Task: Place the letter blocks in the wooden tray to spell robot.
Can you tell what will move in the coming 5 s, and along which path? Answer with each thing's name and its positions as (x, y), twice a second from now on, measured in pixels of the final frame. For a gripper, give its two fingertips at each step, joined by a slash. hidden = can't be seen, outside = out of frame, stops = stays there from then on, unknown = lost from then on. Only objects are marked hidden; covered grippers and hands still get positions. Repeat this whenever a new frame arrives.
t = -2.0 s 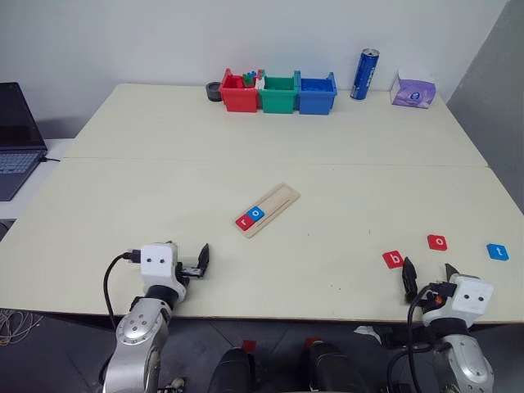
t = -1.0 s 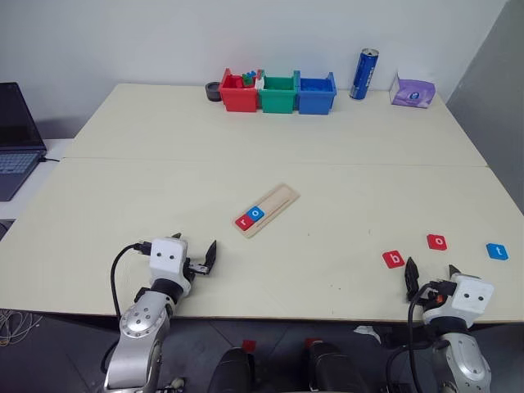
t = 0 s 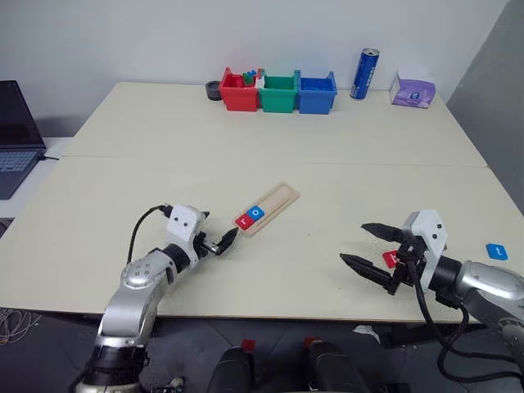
wooden tray: (266, 210) (266, 210) (266, 210) (274, 219) (286, 234) (315, 262) (320, 265) stops
red letter r block: (244, 222) (244, 222) (245, 222) (250, 230) (257, 242) (282, 258) (287, 260) (287, 255) stops
blue letter o block: (255, 214) (255, 214) (255, 214) (261, 222) (271, 237) (298, 258) (304, 261) stops
left gripper: (210, 212)/(238, 228) (231, 211)/(258, 228) (242, 211)/(266, 228) (250, 218)/(269, 238) (259, 230)/(273, 255) (290, 245)/(293, 278) (296, 247)/(297, 280) (295, 240)/(296, 276) (283, 237)/(288, 272) (271, 237)/(279, 274) (269, 234)/(278, 269)
right gripper: (340, 255)/(361, 226) (334, 263)/(350, 229) (330, 265)/(346, 229) (333, 274)/(349, 238) (340, 291)/(355, 253) (356, 306)/(371, 268) (363, 305)/(378, 267) (364, 296)/(381, 258) (378, 282)/(396, 251) (387, 271)/(405, 246) (376, 261)/(406, 251)

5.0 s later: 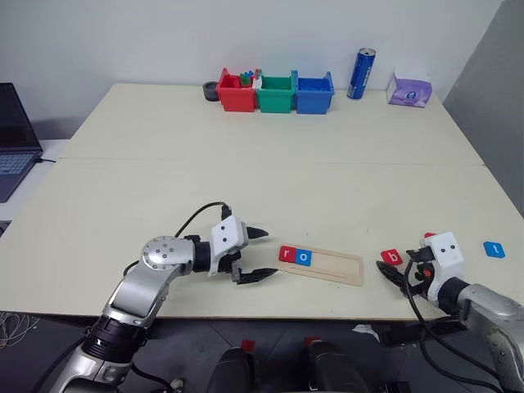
red letter b block: (393, 259) (396, 257) (397, 260) (395, 259) (395, 259) (395, 260) (381, 255) (342, 258) (327, 259) (325, 261) (322, 263)
left gripper: (269, 234)/(278, 269) (263, 227)/(274, 262) (265, 225)/(277, 260) (270, 227)/(282, 261) (272, 226)/(283, 261) (267, 234)/(278, 271) (250, 232)/(257, 268) (251, 234)/(256, 271) (258, 236)/(262, 274) (261, 236)/(266, 274) (262, 236)/(266, 274)
right gripper: (376, 261)/(406, 251) (386, 256)/(408, 250) (383, 258)/(407, 251) (370, 250)/(408, 246) (391, 261)/(409, 233) (381, 272)/(389, 246) (368, 262)/(373, 244) (329, 264)/(333, 248) (315, 264)/(320, 249) (314, 261)/(321, 239) (315, 261)/(326, 236)

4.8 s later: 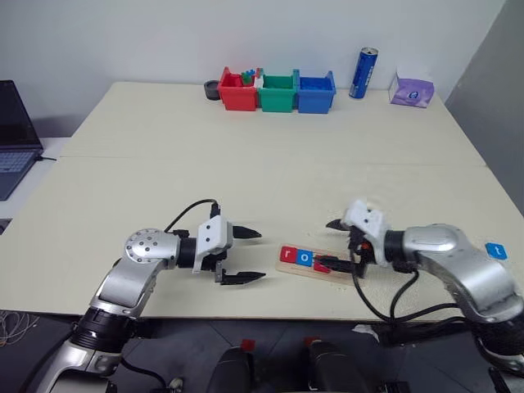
red letter o block: hidden hidden (433, 240) (433, 240) (433, 240) (433, 240) (433, 240) (433, 240) (432, 240) (422, 246) (407, 255)
left gripper: (262, 236)/(266, 274) (262, 236)/(267, 274) (262, 235)/(267, 273) (263, 235)/(267, 273) (263, 235)/(267, 273) (264, 232)/(269, 269) (269, 223)/(278, 260) (269, 227)/(277, 264) (269, 229)/(276, 267) (268, 232)/(274, 269) (268, 233)/(274, 271)
right gripper: (314, 258)/(325, 226) (318, 267)/(326, 251) (322, 272)/(327, 269) (318, 267)/(323, 263) (345, 287)/(350, 283) (348, 280)/(353, 277) (408, 230)/(431, 223) (413, 234)/(437, 228) (417, 237)/(441, 232) (410, 246)/(431, 240) (395, 257)/(414, 251)

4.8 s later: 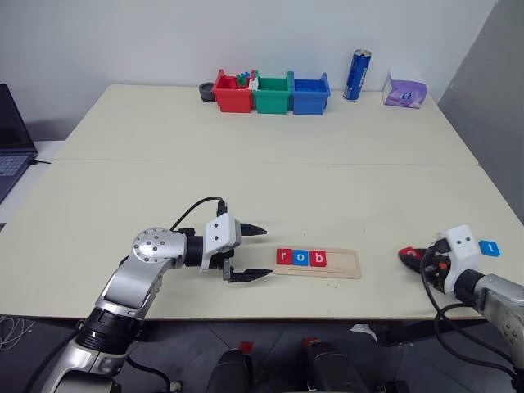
red letter o block: (409, 253) (404, 257) (399, 262) (399, 264) (399, 264) (400, 263) (400, 260) (387, 250) (388, 252) (384, 260) (380, 269)
left gripper: (268, 233)/(273, 270) (269, 234)/(274, 272) (270, 236)/(274, 275) (272, 237)/(276, 276) (273, 237)/(277, 276) (273, 238)/(277, 277) (274, 239)/(277, 278) (276, 241)/(280, 281) (276, 243)/(280, 282) (273, 241)/(277, 280) (270, 239)/(274, 277)
right gripper: (399, 255)/(416, 249) (388, 261)/(411, 254) (378, 267)/(407, 259) (384, 262)/(410, 258) (386, 263)/(408, 253) (387, 262)/(409, 254) (387, 259)/(408, 253) (375, 249)/(396, 240) (369, 240)/(400, 231) (370, 256)/(392, 244) (371, 272)/(384, 257)

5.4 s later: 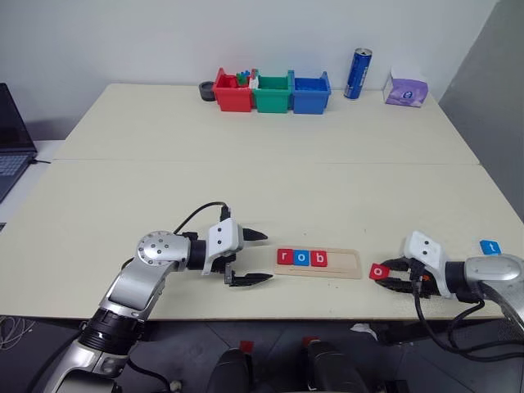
red letter o block: (379, 272) (381, 271) (386, 268) (354, 262) (343, 258) (337, 260) stops
right gripper: (374, 280)/(382, 263) (373, 278)/(382, 260) (377, 273)/(385, 259) (347, 270)/(351, 252) (337, 266)/(338, 248) (333, 267)/(334, 249) (337, 268)/(339, 255) (342, 269)/(345, 262) (349, 265)/(355, 260) (376, 250)/(395, 244) (404, 234)/(434, 228)

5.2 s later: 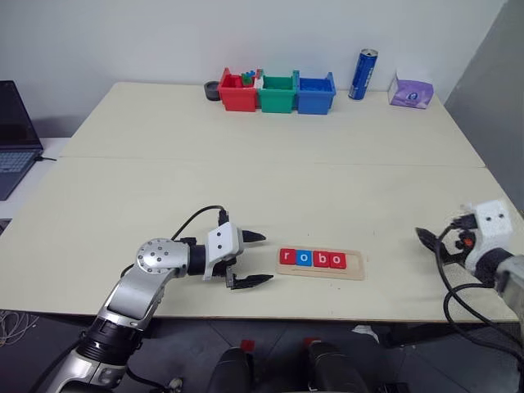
blue letter t block: hidden (493, 248) (479, 248) (462, 247) (414, 254) (390, 260) (390, 261) (391, 261) (378, 261) (365, 261) (358, 261)
left gripper: (267, 238)/(274, 276) (271, 237)/(278, 275) (267, 236)/(274, 274) (261, 235)/(268, 272) (257, 235)/(264, 271) (257, 235)/(264, 271) (259, 234)/(267, 270) stops
right gripper: (415, 228)/(450, 221) (467, 242)/(494, 237) (464, 246)/(488, 240) (448, 247)/(472, 239) (402, 254)/(423, 246) (380, 260)/(403, 247) (380, 270)/(398, 243) (382, 275)/(387, 250) (372, 271)/(375, 251) (359, 269)/(361, 252) (352, 269)/(354, 252)

